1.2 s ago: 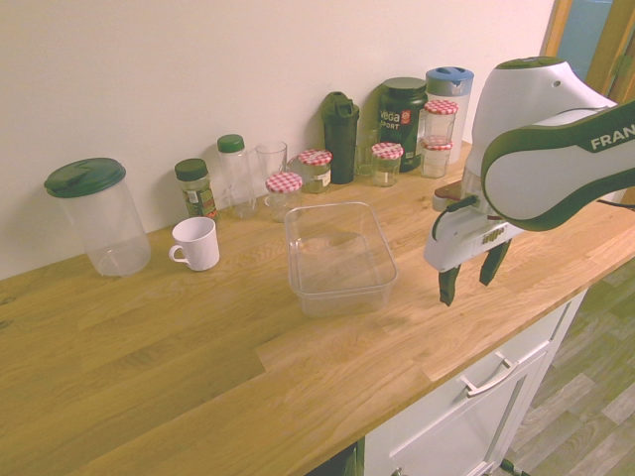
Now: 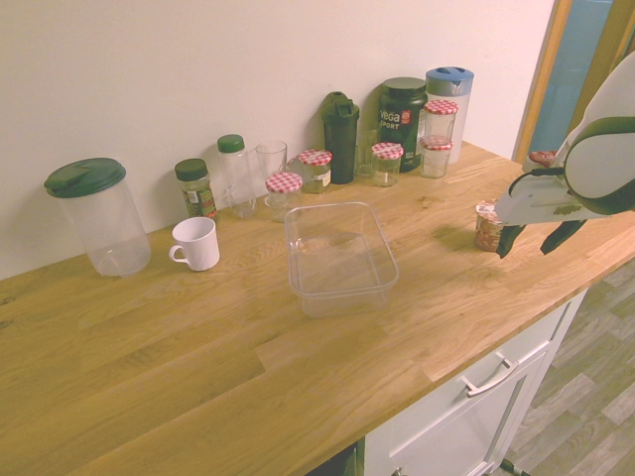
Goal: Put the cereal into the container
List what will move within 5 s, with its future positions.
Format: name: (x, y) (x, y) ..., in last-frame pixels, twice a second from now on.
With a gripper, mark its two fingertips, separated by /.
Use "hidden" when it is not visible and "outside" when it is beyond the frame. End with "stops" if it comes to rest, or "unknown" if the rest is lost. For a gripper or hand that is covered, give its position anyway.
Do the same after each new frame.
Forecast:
orange cereal cup: (497, 226) (497, 226) (498, 224) (498, 224) (497, 225) (486, 212) (453, 195) (383, 209) (356, 229) (363, 248) (363, 262)
robot gripper: (501, 257)/(544, 253) (488, 241)/(529, 235) (480, 237)/(520, 228) (471, 233)/(510, 224) (471, 232)/(510, 223) (459, 220)/(501, 209) (422, 205)/(468, 191) (356, 221)/(401, 205) (332, 241)/(373, 225) (340, 260)/(379, 244) (340, 274)/(381, 258)

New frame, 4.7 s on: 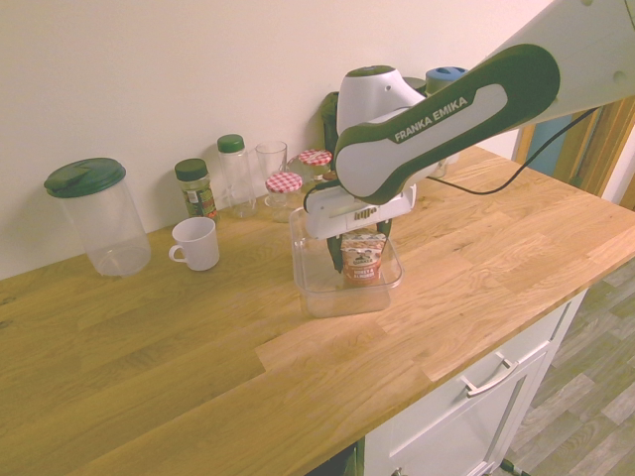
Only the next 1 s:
robot gripper: (339, 272)/(379, 255) (340, 276)/(382, 261) (341, 280)/(385, 267)

